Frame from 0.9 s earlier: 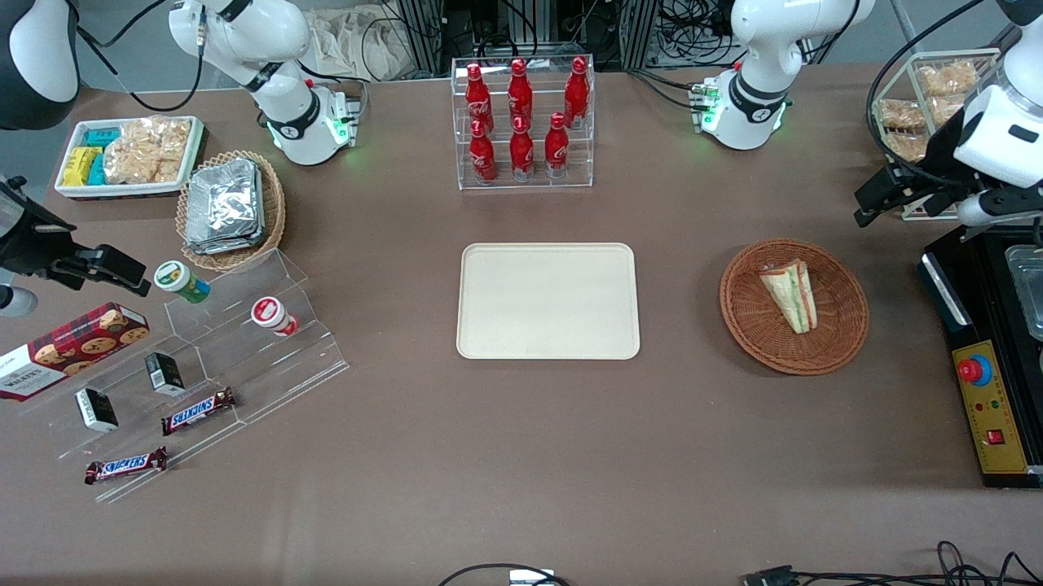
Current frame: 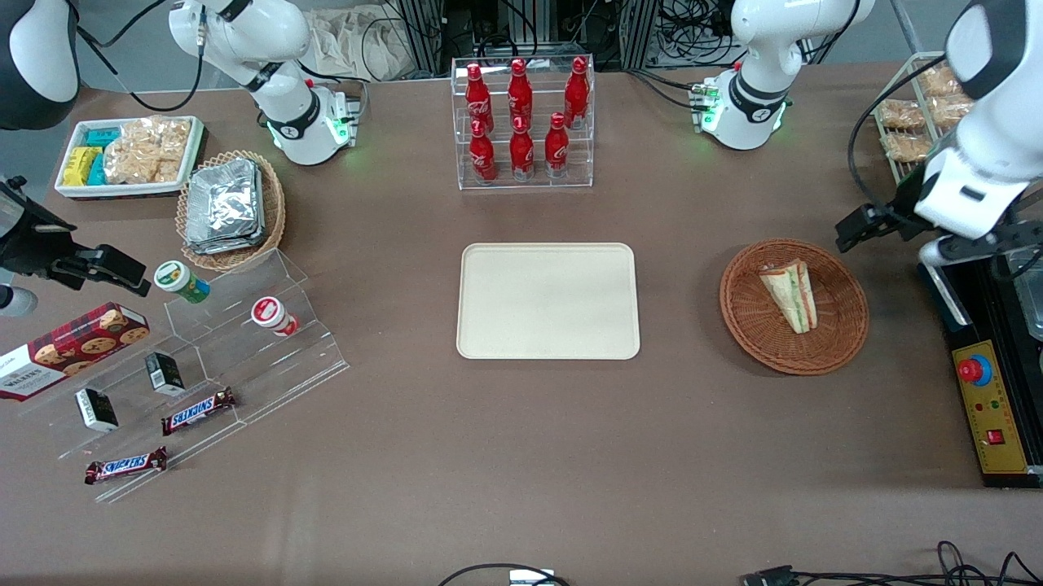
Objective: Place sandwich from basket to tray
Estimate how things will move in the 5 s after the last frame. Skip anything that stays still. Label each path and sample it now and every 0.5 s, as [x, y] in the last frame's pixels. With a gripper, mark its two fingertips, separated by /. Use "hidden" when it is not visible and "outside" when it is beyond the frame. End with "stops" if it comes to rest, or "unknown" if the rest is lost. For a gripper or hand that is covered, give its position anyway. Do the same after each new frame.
wrapped triangular sandwich: [790, 295] [790, 295] [790, 295] [790, 295] [812, 294] [816, 284] [765, 264] [715, 243] [667, 269] [618, 295] [609, 302]
gripper: [841, 249]/[899, 237] [810, 279]/[856, 266] [784, 291]/[823, 279] [777, 289]/[802, 281] [791, 291]/[803, 288] [875, 265]/[891, 262] [901, 239]/[921, 236] [700, 214]/[720, 210] [624, 231]/[645, 228] [602, 276]/[618, 276] [599, 291]/[615, 292]

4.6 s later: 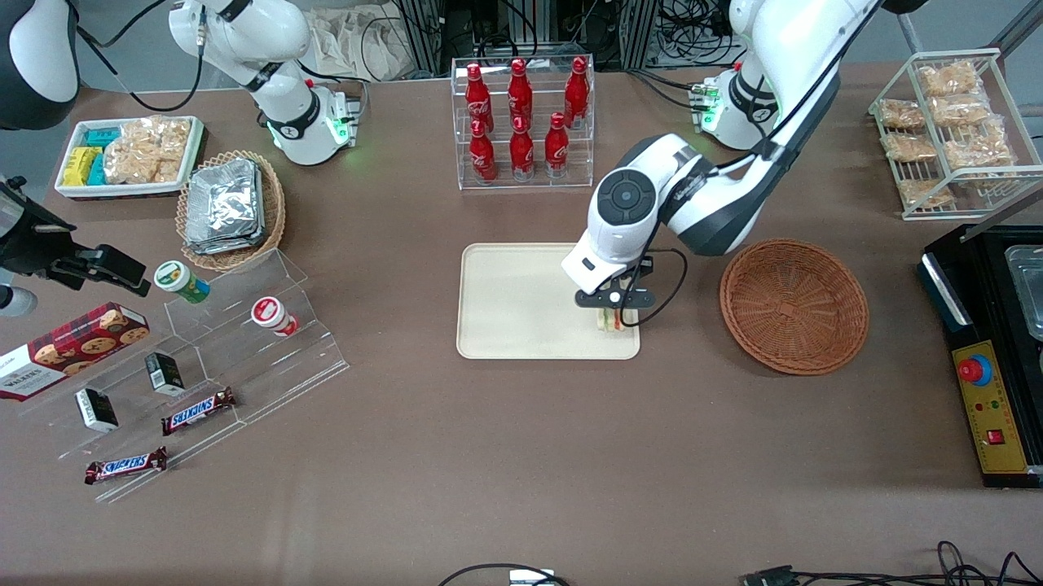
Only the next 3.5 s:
gripper: [601, 279]/[618, 279] [599, 293]/[615, 293] [596, 292]/[621, 293] [588, 292]/[630, 294] [599, 299]/[644, 300] [684, 305]/[746, 301] [756, 321]/[824, 314] [831, 290]/[898, 278]

